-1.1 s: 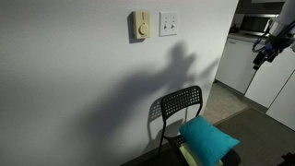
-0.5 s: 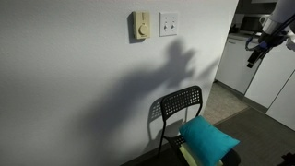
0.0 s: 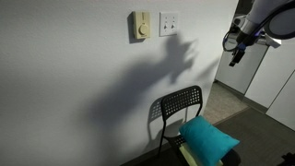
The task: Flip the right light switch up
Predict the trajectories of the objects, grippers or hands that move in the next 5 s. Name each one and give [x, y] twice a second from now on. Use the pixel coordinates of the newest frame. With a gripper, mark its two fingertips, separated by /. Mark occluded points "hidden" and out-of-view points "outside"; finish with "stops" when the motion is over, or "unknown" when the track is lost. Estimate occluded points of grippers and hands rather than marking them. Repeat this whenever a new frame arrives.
black robot gripper: [232, 59]/[231, 66] [216, 52]/[218, 62] [199, 44]/[206, 57] [194, 43]/[201, 56] [188, 43]/[199, 55] [182, 37]/[193, 49] [175, 31]/[187, 44] [172, 29]/[183, 42] [171, 30]/[182, 43] [173, 28]/[183, 42] [178, 26]/[187, 39]

